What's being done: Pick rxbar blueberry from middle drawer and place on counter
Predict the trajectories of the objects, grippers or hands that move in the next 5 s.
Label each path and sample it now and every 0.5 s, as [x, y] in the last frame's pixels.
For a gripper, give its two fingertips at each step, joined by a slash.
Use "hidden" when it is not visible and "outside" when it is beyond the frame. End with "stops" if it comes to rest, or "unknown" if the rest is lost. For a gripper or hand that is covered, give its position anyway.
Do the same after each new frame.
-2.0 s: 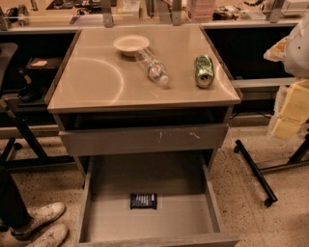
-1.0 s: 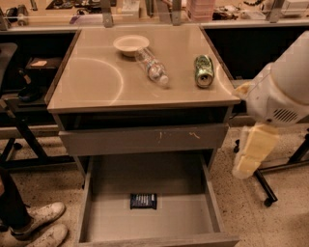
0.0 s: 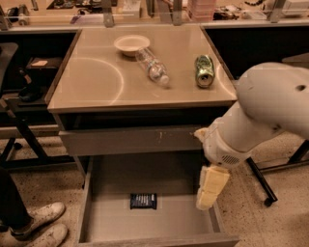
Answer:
robot gripper with yellow fingers: [201, 208]/[195, 134] [185, 213]/[179, 148] [179, 216]/[174, 154] [168, 220]/[165, 160] [150, 221]/[153, 168] [148, 220]/[151, 170] [145, 220]/[149, 171] [144, 221]/[148, 174] [144, 221]/[147, 176] [144, 223]/[148, 179] [142, 224]/[147, 180]

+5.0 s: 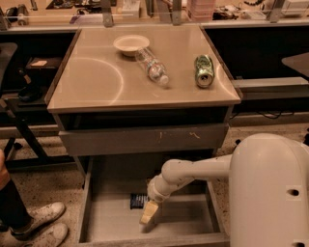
robot gripper with yellow fingers: [142, 224]/[147, 180] [143, 226]/[146, 182] [142, 226]/[145, 182] [142, 227]/[145, 184] [140, 225]/[144, 185] [139, 220]/[142, 186] [138, 213]/[140, 190] [138, 210]/[139, 191] [138, 208]/[138, 192] [138, 209]/[138, 193] [138, 206]/[138, 191]

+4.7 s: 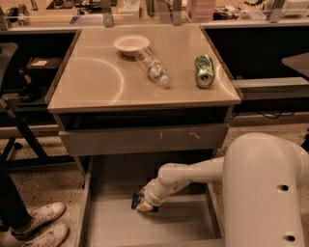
dark blue rxbar: [145, 203] [146, 198] [145, 193] [144, 188] [142, 183] [140, 178] [134, 170] [126, 161] [119, 149] [114, 136] [109, 119]
robot gripper with yellow fingers: [138, 209]/[138, 193] [138, 205]/[138, 189] [137, 199]/[138, 184] [136, 194]/[136, 178] [134, 190]/[135, 174] [130, 185]/[131, 168] [124, 177]/[125, 160] [116, 169]/[116, 150] [108, 158]/[108, 138] [102, 145]/[102, 125] [98, 129]/[98, 109]

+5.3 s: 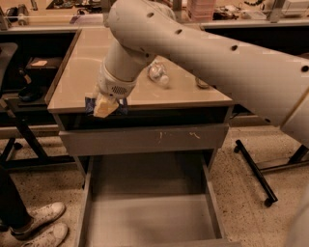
dark blue rxbar: [106, 106] [102, 94] [99, 88] [98, 85] [98, 84] [98, 85] [99, 90] stops
robot gripper with yellow fingers: [96, 116]/[95, 96] [92, 103]/[93, 85] [91, 96]/[92, 79] [90, 92]/[91, 75] [90, 92]/[91, 75] [90, 92]/[91, 75] [91, 97]/[90, 73] [95, 103]/[90, 66] [98, 107]/[90, 59] [101, 92]/[93, 43] [113, 48]/[106, 16]

